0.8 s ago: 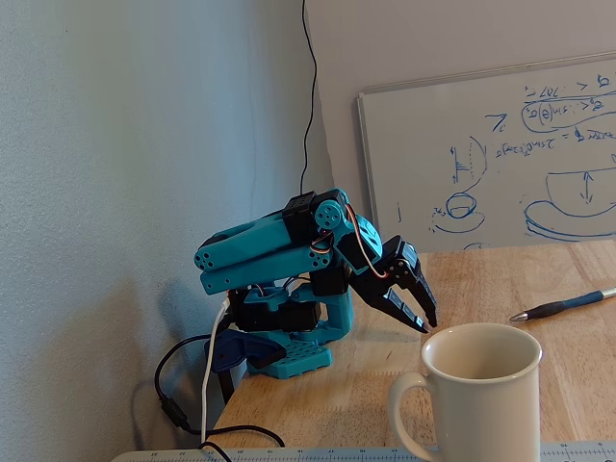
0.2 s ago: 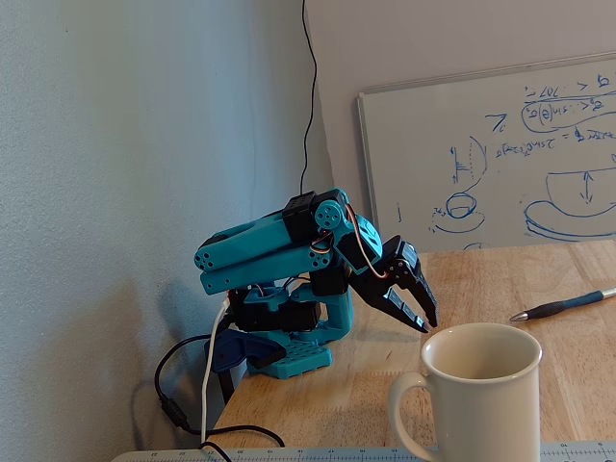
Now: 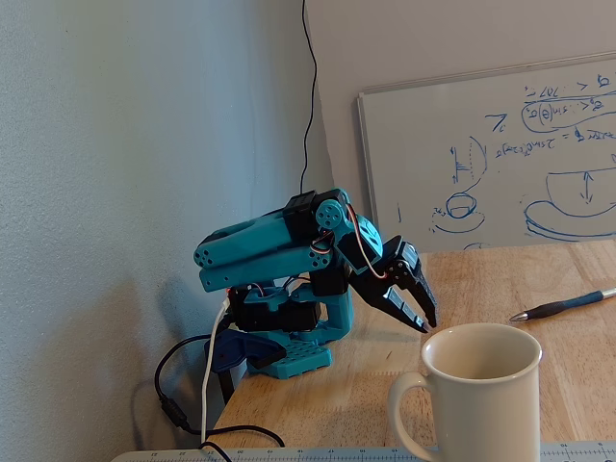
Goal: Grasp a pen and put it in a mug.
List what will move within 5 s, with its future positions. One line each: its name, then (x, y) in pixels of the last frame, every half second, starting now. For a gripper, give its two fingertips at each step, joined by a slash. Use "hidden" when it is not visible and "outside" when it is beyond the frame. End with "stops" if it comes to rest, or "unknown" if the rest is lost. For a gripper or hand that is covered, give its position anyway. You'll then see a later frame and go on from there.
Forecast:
blue and black pen with silver tip: (569, 304) (569, 304) (569, 304) (569, 304) (564, 299) (556, 290) (548, 281) (534, 275) (519, 273) (486, 247) (451, 263)
gripper: (427, 333)/(432, 331) (459, 293)/(479, 290) (521, 275)/(535, 288) (538, 298)/(547, 317) (537, 306)/(542, 317) (536, 305)/(539, 310) (526, 291)/(530, 295) (524, 285)/(532, 279) (529, 256)/(533, 247) (476, 202)/(482, 199) (433, 215)/(443, 212)

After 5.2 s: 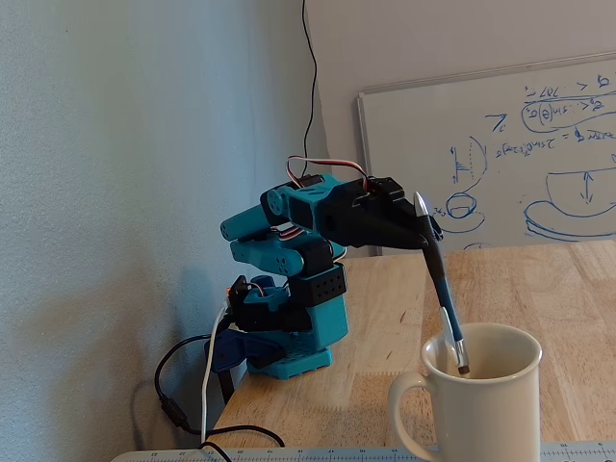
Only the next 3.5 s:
blue and black pen with silver tip: (441, 285) (446, 308) (463, 359) (460, 365) stops
gripper: (432, 243)/(442, 239) (438, 276)/(447, 272) (447, 273)/(476, 260) (490, 250)/(509, 209) (489, 272)/(508, 228) (457, 307)/(487, 278) (430, 331)/(465, 310) (430, 331)/(447, 321)

